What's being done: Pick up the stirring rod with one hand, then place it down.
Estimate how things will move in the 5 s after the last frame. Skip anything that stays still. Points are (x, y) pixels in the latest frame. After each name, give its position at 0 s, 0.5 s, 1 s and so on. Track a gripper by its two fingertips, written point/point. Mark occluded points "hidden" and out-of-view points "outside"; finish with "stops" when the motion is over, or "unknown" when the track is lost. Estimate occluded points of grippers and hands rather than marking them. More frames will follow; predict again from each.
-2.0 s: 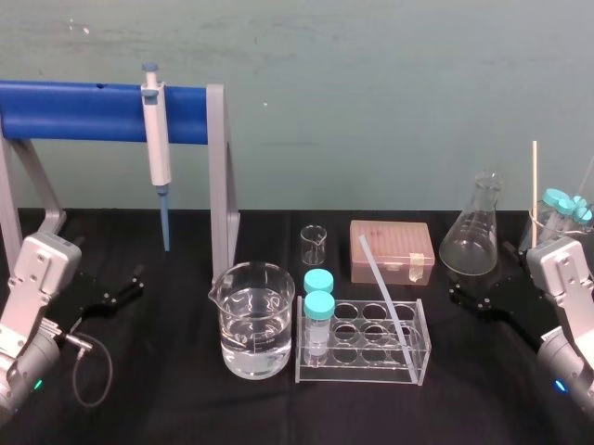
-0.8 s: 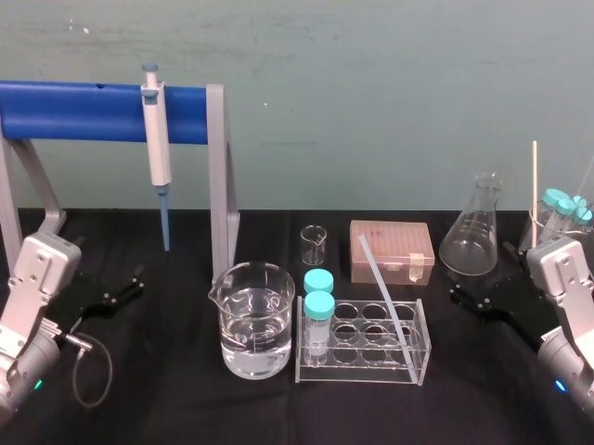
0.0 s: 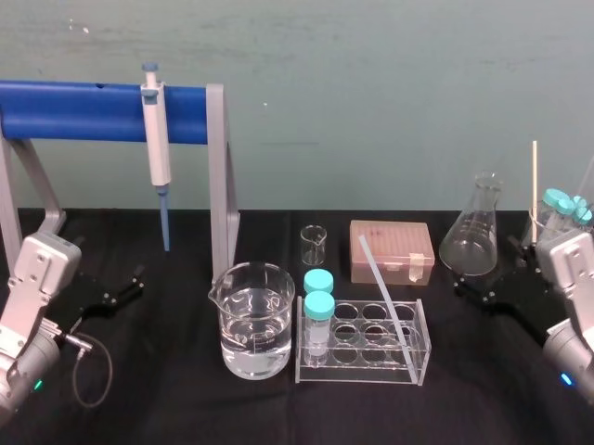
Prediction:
white stirring rod: (390, 311) (390, 311) (390, 311) (390, 311) (390, 311) (390, 311) (390, 311) (390, 311) (387, 298) (401, 263) (414, 228)
robot's right gripper: (453, 267)/(504, 241) (433, 255)/(477, 234) (378, 295)/(413, 266) (359, 301)/(393, 270) (348, 293)/(382, 261) (349, 292)/(381, 262) (356, 285)/(374, 268) (367, 278)/(370, 275) (367, 266)/(370, 263) (385, 243)/(388, 240) (403, 209)/(407, 206)

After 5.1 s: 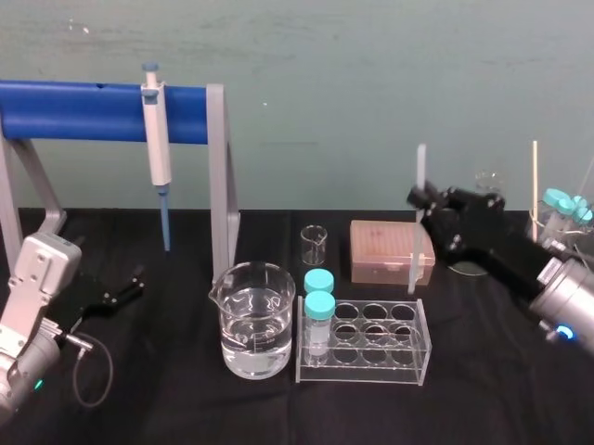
white stirring rod: (417, 221) (423, 202) (424, 199) (424, 201) (424, 201) (423, 202) (421, 203) (420, 203) stops
robot's right gripper: (411, 190)/(414, 187) (418, 165)/(422, 162) (418, 167)/(422, 163) (418, 168)/(422, 164) (418, 168)/(422, 164) (417, 169)/(421, 165) (414, 170)/(418, 166) (413, 171)/(417, 167) (412, 171)/(416, 167) (413, 171)/(417, 168) (414, 177)/(418, 173)

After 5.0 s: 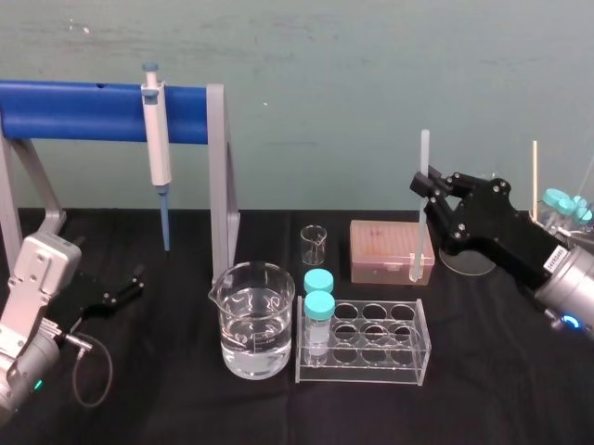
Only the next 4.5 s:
white stirring rod: (421, 208) (418, 245) (409, 266) (406, 281) (404, 295) (399, 306) (391, 312) stops
robot's right gripper: (414, 177)/(418, 173) (412, 215)/(415, 212) (403, 236)/(407, 233) (397, 256)/(400, 253) (394, 269)/(397, 266) (393, 273)/(396, 270) (383, 275)/(399, 261) (375, 283)/(407, 254) (446, 240)/(495, 226) (446, 269)/(494, 258)

